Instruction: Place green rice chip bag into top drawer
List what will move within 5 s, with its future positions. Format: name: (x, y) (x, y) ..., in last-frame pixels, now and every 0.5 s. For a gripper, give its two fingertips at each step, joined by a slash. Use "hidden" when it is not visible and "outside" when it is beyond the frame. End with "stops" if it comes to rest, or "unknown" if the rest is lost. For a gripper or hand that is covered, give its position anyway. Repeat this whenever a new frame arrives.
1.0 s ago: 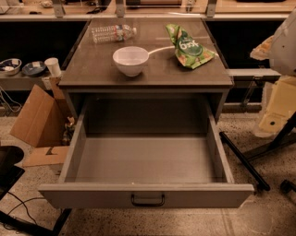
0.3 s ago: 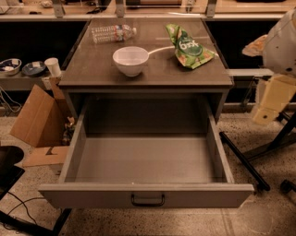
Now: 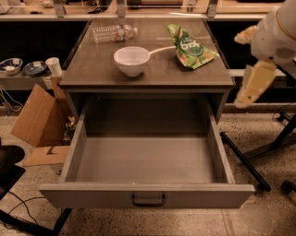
green rice chip bag: (190, 47) (190, 47) (190, 47) (190, 47) (190, 47) (190, 47) (190, 47) (189, 47) (186, 46) (188, 38) (191, 29)
robot gripper: (240, 106)/(235, 40) (222, 84)/(227, 26) (211, 72)/(222, 20) (196, 64)/(209, 21) (181, 55)/(196, 21) (174, 54)/(189, 24) (168, 55)/(184, 28) (166, 52)/(180, 31) (167, 48)/(176, 35) (171, 41)/(179, 29) (175, 33)/(181, 23)

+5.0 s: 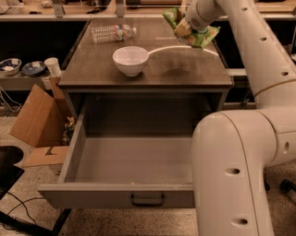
green rice chip bag: (191, 29) (202, 26) (213, 22) (220, 20) (216, 24) (213, 27) (197, 55) (174, 96) (152, 137) (148, 138) (143, 139)
robot gripper: (175, 33)/(181, 23) (186, 29)/(192, 17) (196, 25)/(202, 11) (201, 23)/(208, 9) (198, 26)/(207, 12) (194, 29)/(205, 15) (179, 58)/(189, 44) (158, 99)/(165, 86) (136, 140)/(142, 127) (133, 142)/(138, 129) (129, 144)/(135, 131)

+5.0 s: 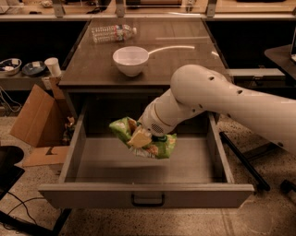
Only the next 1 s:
green rice chip bag: (143, 139) (130, 152) (120, 170)
robot gripper: (129, 144)/(135, 131) (128, 151)/(133, 130) (128, 155)/(133, 134)

